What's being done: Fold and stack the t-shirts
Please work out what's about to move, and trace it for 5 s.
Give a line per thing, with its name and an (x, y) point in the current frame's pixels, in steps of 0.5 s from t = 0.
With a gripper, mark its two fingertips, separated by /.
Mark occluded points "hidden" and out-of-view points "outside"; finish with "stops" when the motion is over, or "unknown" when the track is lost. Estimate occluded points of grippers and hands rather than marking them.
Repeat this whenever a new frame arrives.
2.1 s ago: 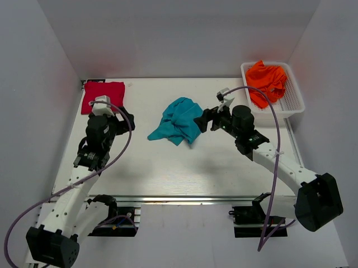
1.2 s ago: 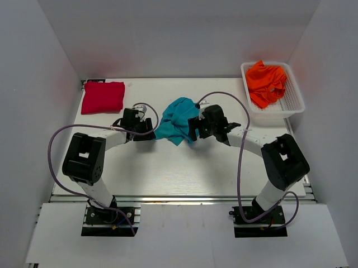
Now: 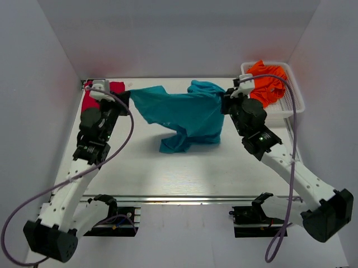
teal t-shirt: (186, 113) (190, 106) (182, 123) (166, 144) (171, 155) (171, 155) (172, 149) (175, 150) stops
robot's left gripper: (128, 91)/(128, 91) (95, 82)/(95, 82) (73, 77)/(73, 77) (121, 93)/(121, 93) (115, 109)/(132, 104) (128, 145)/(144, 141) (136, 127)/(150, 123) (139, 124)/(154, 121) (138, 94)/(153, 92) (138, 101)/(153, 99) (138, 101)/(152, 99)
robot's right gripper: (222, 92)/(222, 92) (249, 69)/(249, 69) (251, 73)/(251, 73) (191, 111)/(196, 110) (185, 118)/(200, 115) (205, 127)/(220, 129) (205, 139)/(219, 142) (212, 147)/(227, 150) (222, 109)/(238, 114) (222, 104)/(234, 107) (231, 112)/(231, 112)

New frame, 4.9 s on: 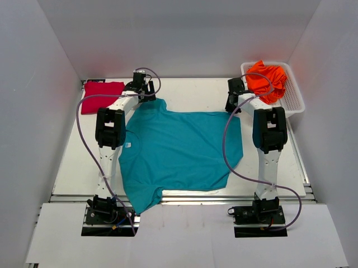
teal t-shirt: (176, 151) (178, 149) (182, 144) (182, 144) (182, 143) (179, 132) (167, 113) (170, 135) (174, 158) (182, 168) (176, 157)
robot's left gripper: (138, 101)/(152, 99) (137, 102)/(151, 99) (144, 100)/(151, 99) (147, 94)/(159, 93) (154, 95)/(154, 95) (130, 67)/(130, 67) (95, 71)/(95, 71) (50, 94)/(50, 94) (81, 82)/(81, 82) (135, 101)/(135, 101) (142, 96)/(142, 96)
robot's right gripper: (230, 112)/(231, 112) (232, 102)/(232, 102) (233, 98)/(233, 98) (231, 98)/(231, 98) (230, 99)/(230, 99) (241, 83)/(241, 83) (256, 72)/(256, 72) (289, 80)/(289, 80) (275, 87)/(275, 87) (233, 111)/(233, 111) (225, 105)/(225, 105)

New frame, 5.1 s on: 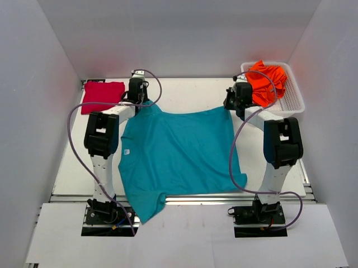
teal t-shirt: (175, 155) (174, 134) (175, 131) stops
robot's left gripper: (143, 94)/(143, 94) (135, 81)/(148, 80) (134, 81)/(150, 81) (138, 142)/(152, 139) (136, 140)/(150, 137) (134, 144)/(149, 141) stops
robot's right gripper: (225, 102)/(225, 102) (221, 83)/(223, 83) (217, 93)/(231, 94) (232, 141)/(248, 146) (237, 165)/(255, 170) (235, 157)/(244, 160) (233, 145)/(233, 145) (198, 139)/(212, 132) (202, 133)/(217, 134) (205, 141)/(214, 147) (202, 131)/(210, 137)

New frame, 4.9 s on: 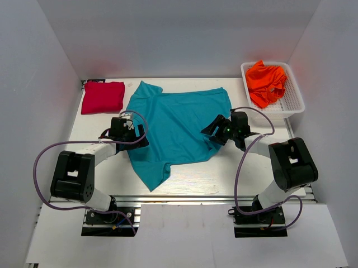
teal t-shirt: (174, 129) (174, 129) (174, 128) (172, 127) (172, 127) (172, 126) (169, 125) stops
robot's right gripper: (202, 131)/(210, 138) (203, 133)/(210, 139) (202, 129)/(210, 135) (201, 109)/(210, 115) (217, 116)/(228, 121) (229, 121)/(235, 125) (217, 110)/(217, 110) (184, 118)/(199, 115) (196, 107)/(210, 109) (194, 119)/(201, 118) (208, 119)/(208, 119)

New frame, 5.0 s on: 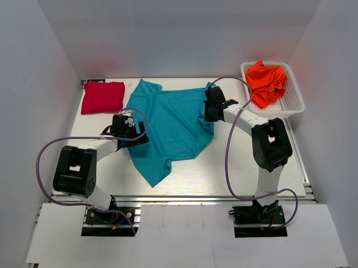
teal t-shirt: (168, 125) (172, 128) (173, 128) (173, 128) (175, 131) (175, 131) (177, 136) (177, 136) (175, 136) (169, 138) (166, 140)
robot's left gripper: (133, 144)/(148, 140) (130, 145)/(146, 142) (130, 146)/(145, 142) (130, 145)/(146, 142) (130, 145)/(146, 142) (131, 144)/(146, 141) (130, 144)/(145, 141) (129, 144)/(145, 140) (126, 146)/(142, 141) (120, 150)/(136, 145) (117, 153)/(133, 148)
robot's right gripper: (208, 119)/(208, 119) (237, 133)/(250, 133) (220, 123)/(236, 123) (208, 134)/(223, 134) (217, 145)/(234, 146) (208, 134)/(223, 134) (226, 164)/(243, 168) (222, 158)/(239, 162) (220, 115)/(237, 114) (213, 106)/(227, 103) (232, 101)/(247, 99)

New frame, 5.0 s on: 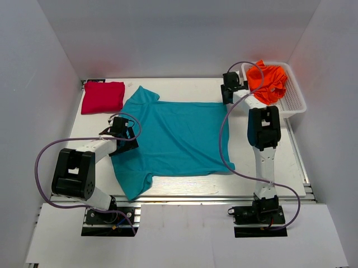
teal t-shirt: (166, 140) (166, 140) (167, 136) (167, 130) stops
robot's left gripper: (117, 153)/(133, 148) (118, 152)/(134, 147) (125, 139)/(141, 134) (130, 123)/(146, 119) (139, 114)/(154, 111) (192, 127)/(204, 137) (219, 145)/(226, 157) (219, 143)/(220, 145) (222, 143)/(222, 143) (206, 136)/(206, 136) (206, 138)/(206, 138)
robot's right gripper: (232, 101)/(247, 99) (217, 104)/(232, 103) (211, 132)/(224, 133) (211, 113)/(224, 114) (221, 112)/(236, 114) (239, 145)/(254, 154) (269, 130)/(283, 143) (260, 124)/(274, 136) (251, 130)/(264, 139) (232, 141)/(243, 145) (217, 144)/(223, 145)

